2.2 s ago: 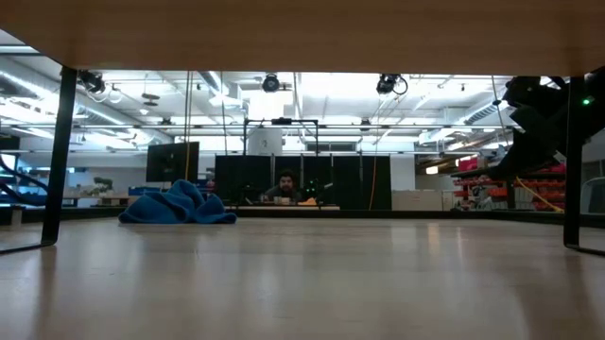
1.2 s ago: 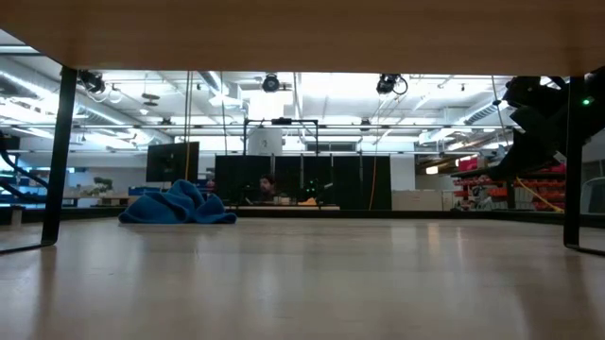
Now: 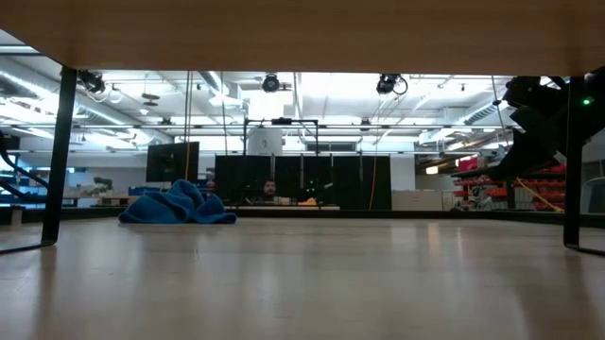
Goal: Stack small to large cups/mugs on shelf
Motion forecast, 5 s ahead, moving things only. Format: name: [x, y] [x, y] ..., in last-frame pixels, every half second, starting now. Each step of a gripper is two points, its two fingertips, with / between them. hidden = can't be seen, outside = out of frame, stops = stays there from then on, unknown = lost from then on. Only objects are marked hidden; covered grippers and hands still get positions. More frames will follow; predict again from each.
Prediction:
right gripper: [452, 176]/[456, 176] [452, 176]/[456, 176] [452, 176]/[456, 176] [452, 176]/[456, 176] [452, 176]/[456, 176] [452, 176]/[456, 176] [461, 172]/[465, 173] [471, 168]/[475, 170] [477, 165]/[481, 168] outside outside

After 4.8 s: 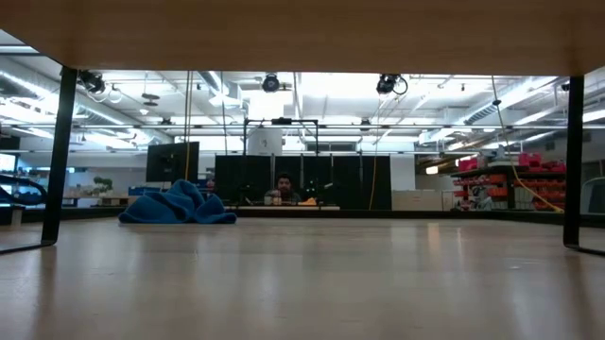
left gripper: outside outside outside outside outside outside outside [160, 82]/[156, 83] [159, 89]/[155, 90] [159, 109]/[155, 110] [159, 109]/[155, 110]
right gripper: outside outside outside outside outside outside outside [466, 62]/[470, 64] [464, 71]/[468, 73] [460, 94]/[464, 97] [459, 99]/[463, 101]

